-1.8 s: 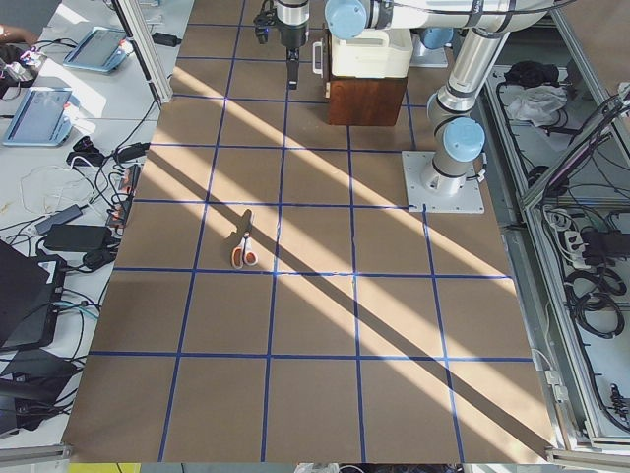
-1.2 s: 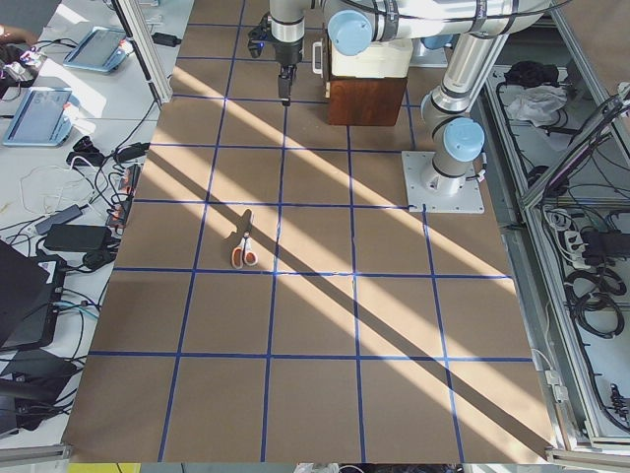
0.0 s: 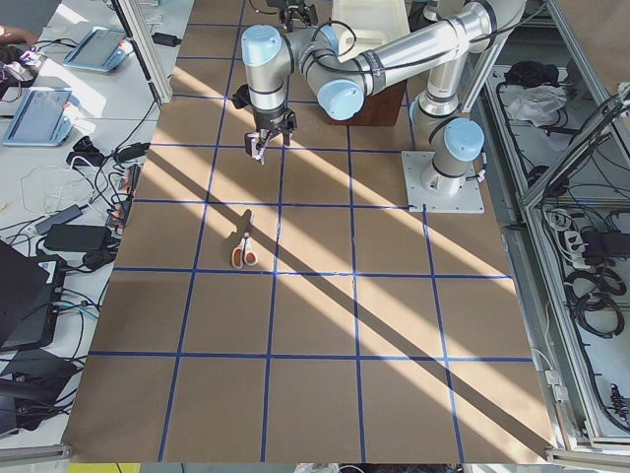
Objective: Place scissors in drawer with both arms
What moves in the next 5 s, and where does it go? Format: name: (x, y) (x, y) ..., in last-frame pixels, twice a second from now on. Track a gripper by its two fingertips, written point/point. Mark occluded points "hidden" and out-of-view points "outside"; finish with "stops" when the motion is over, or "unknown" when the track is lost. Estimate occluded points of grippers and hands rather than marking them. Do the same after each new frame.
orange-handled scissors: (245, 244) (245, 244) (245, 244) (245, 244) (245, 244) (245, 244) (245, 244) (246, 241) (242, 219) (238, 196) (235, 174)
wooden drawer with white handle: (346, 66) (346, 66) (346, 66) (346, 66) (346, 66) (346, 66) (345, 66) (339, 65) (330, 65) (321, 66) (313, 66)
robot's left gripper: (263, 163)/(286, 146) (246, 193)/(275, 183) (237, 218)/(267, 215) (234, 234)/(262, 233) (235, 239)/(263, 239) (236, 241)/(262, 241) (237, 243)/(260, 242) (243, 243)/(254, 242) (238, 234)/(249, 234) (229, 208)/(241, 209) (230, 175)/(242, 176)
robot's right gripper: (312, 42)/(293, 40) (311, 52)/(289, 56) (314, 61)/(292, 68) (315, 61)/(294, 68) (316, 58)/(295, 65) (318, 60)/(298, 67) (318, 63)/(298, 70) (309, 67)/(292, 72) (296, 69)/(278, 74) (290, 70)/(271, 73) (284, 69)/(265, 72)

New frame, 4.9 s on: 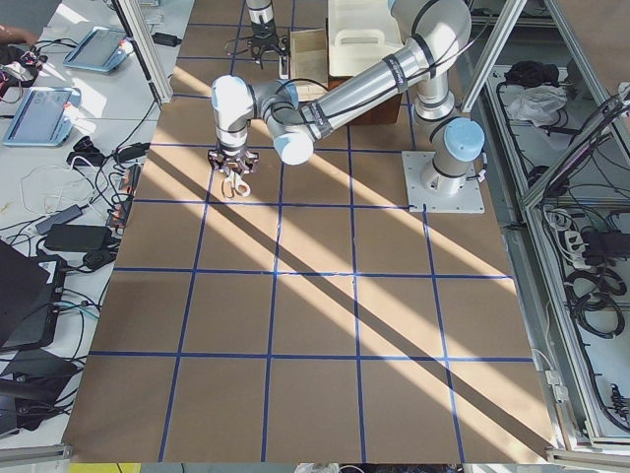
orange-handled scissors: (234, 176) (240, 154) (246, 132) (252, 110) (265, 91) (279, 72) (291, 66) (304, 63) (309, 66) (310, 69) (309, 72)
robot's left gripper: (230, 179)/(242, 179) (234, 149)/(246, 149) (240, 127)/(252, 127) (247, 109)/(259, 109) (255, 97)/(266, 97) (272, 76)/(283, 76) (288, 68)/(298, 68) (300, 67)/(310, 66) stops
robot's right gripper: (284, 70)/(266, 73) (280, 67)/(261, 70) (278, 67)/(259, 69) (273, 67)/(253, 68) (271, 47)/(247, 45) (286, 21)/(266, 13) (308, 6)/outside (310, 4)/outside (310, 0)/outside stops

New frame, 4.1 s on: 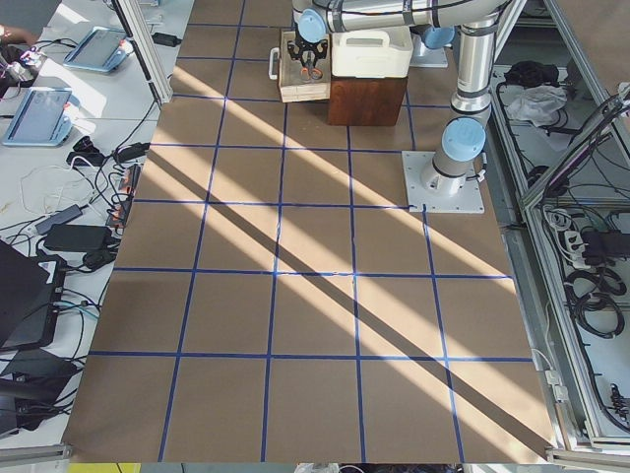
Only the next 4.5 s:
robot's left gripper: (305, 69)/(315, 69) (305, 71)/(314, 70) (299, 66)/(316, 66) (295, 56)/(317, 54) (285, 46)/(306, 40) (281, 58)/(296, 44) (280, 79)/(287, 60) (287, 88)/(290, 68) stops

